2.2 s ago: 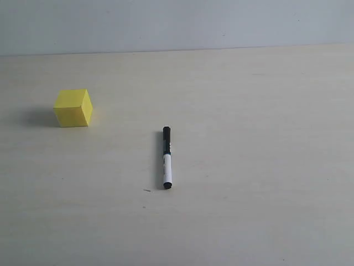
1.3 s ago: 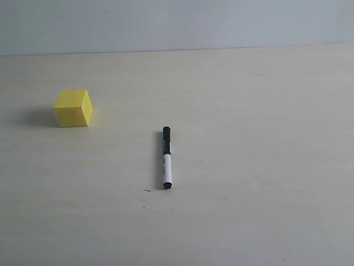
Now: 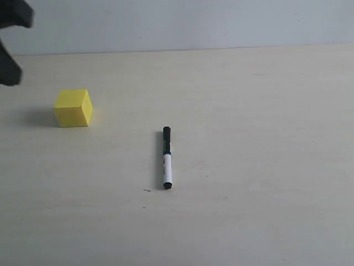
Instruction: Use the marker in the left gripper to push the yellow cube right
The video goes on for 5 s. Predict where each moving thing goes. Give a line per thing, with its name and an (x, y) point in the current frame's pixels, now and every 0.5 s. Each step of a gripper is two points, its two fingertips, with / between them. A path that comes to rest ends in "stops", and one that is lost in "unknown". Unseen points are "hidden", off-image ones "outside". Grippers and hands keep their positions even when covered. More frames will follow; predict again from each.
black and white marker: (167, 157) (167, 157) (167, 157) (167, 157) (167, 157) (167, 157) (167, 157) (167, 157) (166, 157) (169, 116) (142, 93)
robot's left gripper: (18, 81)/(18, 81) (141, 124)/(141, 124) (182, 130)/(182, 130) (211, 117)/(211, 117) (179, 104)/(204, 104) (163, 141)/(190, 141) (158, 162)/(183, 163) (154, 166)/(179, 166) (161, 168)/(172, 168) (164, 127)/(174, 131) (141, 99)/(150, 105)

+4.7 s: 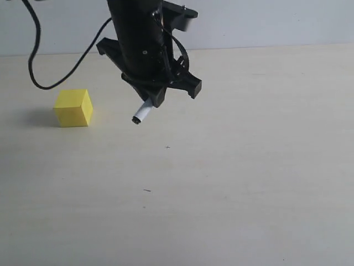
yellow cube: (73, 108) (73, 108) (73, 108) (73, 108) (73, 108) (73, 108) (73, 108) (73, 108) (96, 109) (119, 109) (132, 110)
black and white marker: (158, 92) (132, 94) (116, 91) (117, 79) (33, 84) (0, 105) (7, 99) (13, 108) (39, 108) (66, 108) (59, 106)
robot's left gripper: (151, 100)/(161, 105) (121, 100)/(130, 108) (102, 94)/(108, 105) (104, 82)/(110, 93) (6, 69)/(5, 80) outside (2, 99)/outside (10, 108)/(7, 114) (26, 107)/(23, 113) (55, 108)/(52, 115) (55, 106)/(52, 112)

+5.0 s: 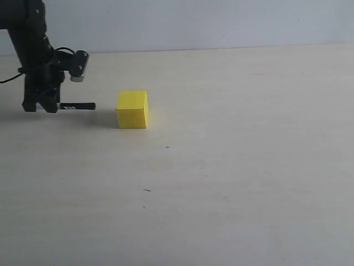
yellow cube: (132, 110) (132, 110) (163, 110) (163, 110) (163, 110) (163, 110) (179, 109) (188, 107) (194, 105) (196, 104) (197, 104)
black and white marker: (59, 106) (68, 110) (102, 103) (91, 102) (83, 107) (86, 117) (126, 112) (141, 108) (147, 105) (147, 103) (149, 100)
robot's left gripper: (55, 106)/(52, 112) (65, 110)/(62, 116) (99, 101)/(95, 108) (75, 101)/(73, 107) (79, 106)/(77, 112) (80, 122)/(78, 128) (114, 113)/(111, 120) (111, 109)/(110, 115) (140, 105)/(140, 112) (129, 105)/(130, 113) (140, 102)/(141, 109)

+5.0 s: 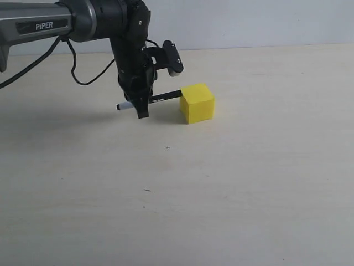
yellow cube: (197, 104) (206, 101) (208, 100) (208, 100) (208, 100) (208, 100) (211, 101) (226, 103) (232, 102) (238, 101) (238, 101)
black and white marker: (149, 100) (139, 95) (146, 90) (149, 90) (151, 93) (155, 97) (157, 100) (155, 101) (183, 100) (181, 100) (172, 97)
robot's left gripper: (140, 102)/(141, 109) (134, 91)/(135, 99) (141, 89)/(140, 96) (142, 91)/(141, 98) (143, 92)/(141, 99) (146, 95)/(144, 102) (153, 97)/(151, 104) (157, 102)/(155, 108) (180, 98)/(179, 105) (171, 99)/(170, 106) (161, 97)/(161, 105)

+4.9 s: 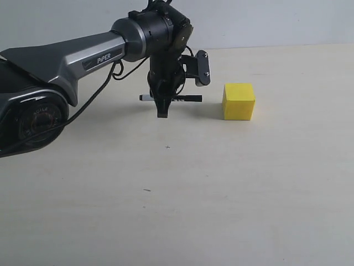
yellow cube: (238, 101) (238, 101) (238, 101) (238, 101) (238, 101) (238, 101) (238, 101) (245, 102) (256, 102) (259, 102) (261, 103)
black and white marker: (171, 98) (178, 94) (179, 98) hidden hidden hidden hidden hidden hidden hidden (205, 99)
robot's left gripper: (163, 96)/(163, 103) (167, 93)/(168, 100) (165, 97)/(165, 106) (175, 91)/(175, 101) (176, 85)/(176, 94) (180, 88)/(180, 97) (179, 91)/(179, 100) (177, 94)/(176, 103) (208, 90)/(209, 99) (199, 98)/(199, 108) (195, 98)/(196, 107)

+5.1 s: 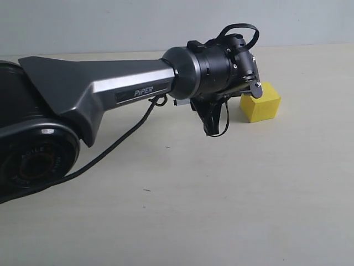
yellow cube: (261, 103) (261, 103) (261, 103) (265, 102) (269, 101) (278, 102) stops
black and white marker: (205, 99) (208, 103) (212, 105) hidden hidden hidden (228, 81) (208, 71) (185, 100) (175, 133) (171, 151)
robot's left gripper: (196, 95)/(198, 104) (196, 101)/(198, 110) (200, 101)/(202, 109) (202, 94)/(204, 103) (207, 92)/(208, 101) (205, 97)/(206, 105) (220, 80)/(224, 88) (198, 84)/(204, 93) (168, 116)/(179, 120) (168, 142)/(178, 143) (164, 163)/(175, 163)

